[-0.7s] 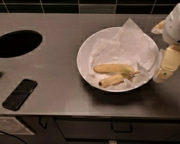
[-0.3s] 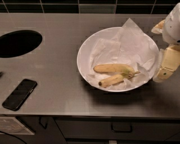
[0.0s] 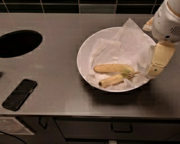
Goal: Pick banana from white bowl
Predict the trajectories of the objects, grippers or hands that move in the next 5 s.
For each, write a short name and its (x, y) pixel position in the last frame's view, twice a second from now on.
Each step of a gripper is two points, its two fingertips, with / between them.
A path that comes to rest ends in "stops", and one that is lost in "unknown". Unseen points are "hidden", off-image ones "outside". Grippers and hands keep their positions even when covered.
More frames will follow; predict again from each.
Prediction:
robot gripper with beige fingers: (148, 77)/(144, 29) (136, 74)/(131, 28) (129, 72)/(126, 30) (125, 72)/(124, 33) (122, 74)/(122, 37) (119, 77)/(121, 42) (117, 79)/(120, 46) (118, 80)/(120, 48) (118, 79)/(120, 53) (117, 76)/(118, 61) (118, 74)/(119, 63)

